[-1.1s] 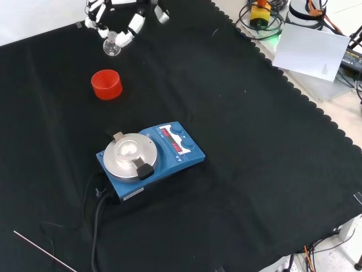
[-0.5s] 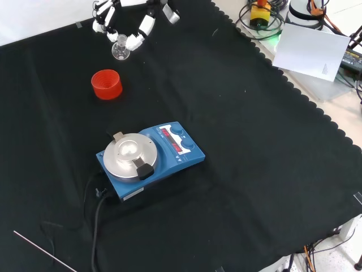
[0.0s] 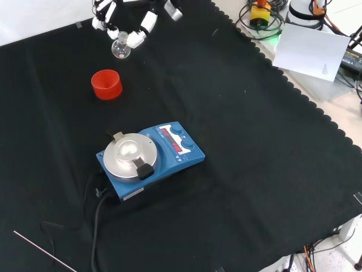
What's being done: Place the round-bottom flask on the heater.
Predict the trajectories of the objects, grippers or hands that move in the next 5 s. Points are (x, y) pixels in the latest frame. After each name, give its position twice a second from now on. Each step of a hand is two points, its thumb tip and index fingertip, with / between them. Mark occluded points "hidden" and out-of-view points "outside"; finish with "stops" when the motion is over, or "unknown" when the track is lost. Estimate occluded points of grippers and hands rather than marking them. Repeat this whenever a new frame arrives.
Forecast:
clear glass round-bottom flask: (121, 47) (132, 69) (136, 92) (136, 110) (135, 125) (134, 137) (132, 142) (129, 143) stops
white five-fingered robot hand: (130, 43)/(115, 37) (141, 64)/(126, 59) (146, 87)/(129, 84) (145, 105)/(128, 104) (143, 121)/(126, 120) (142, 132)/(125, 131) (141, 136)/(124, 136) (137, 137)/(121, 137) (134, 137)/(118, 137) stops

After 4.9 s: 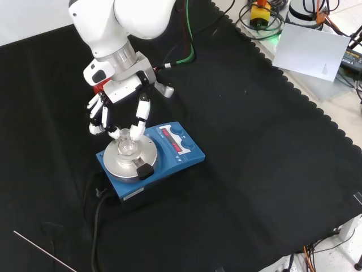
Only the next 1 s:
white five-fingered robot hand: (134, 137)/(118, 137) (132, 133)/(110, 136) (139, 129)/(100, 130)

